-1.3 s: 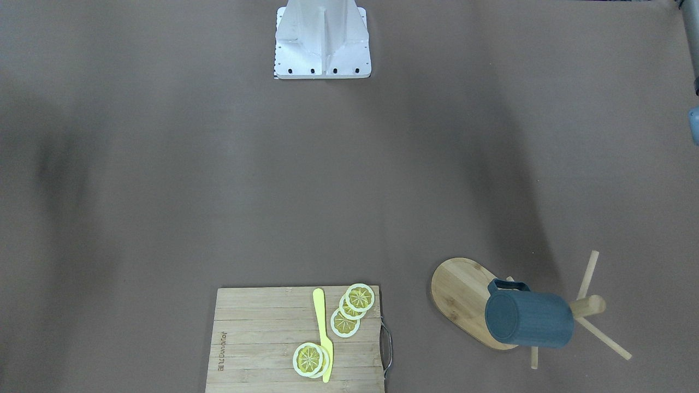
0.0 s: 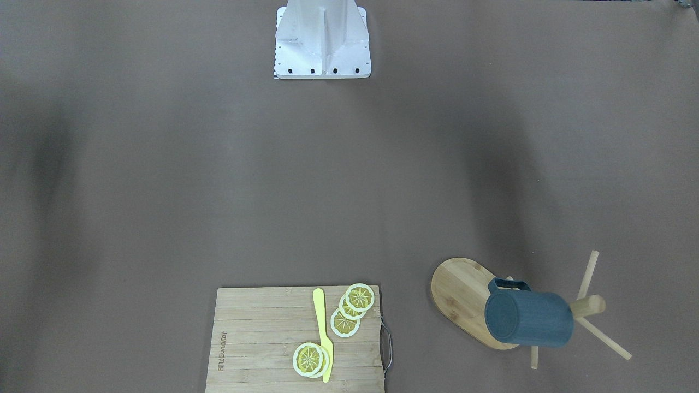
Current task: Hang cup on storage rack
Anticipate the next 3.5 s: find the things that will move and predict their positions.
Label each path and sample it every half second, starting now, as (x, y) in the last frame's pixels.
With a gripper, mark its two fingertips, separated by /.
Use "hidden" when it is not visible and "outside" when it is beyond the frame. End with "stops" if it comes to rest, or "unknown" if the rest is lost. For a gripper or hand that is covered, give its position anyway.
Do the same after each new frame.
robot's left gripper: outside outside outside/(691, 168) outside/(684, 151) stops

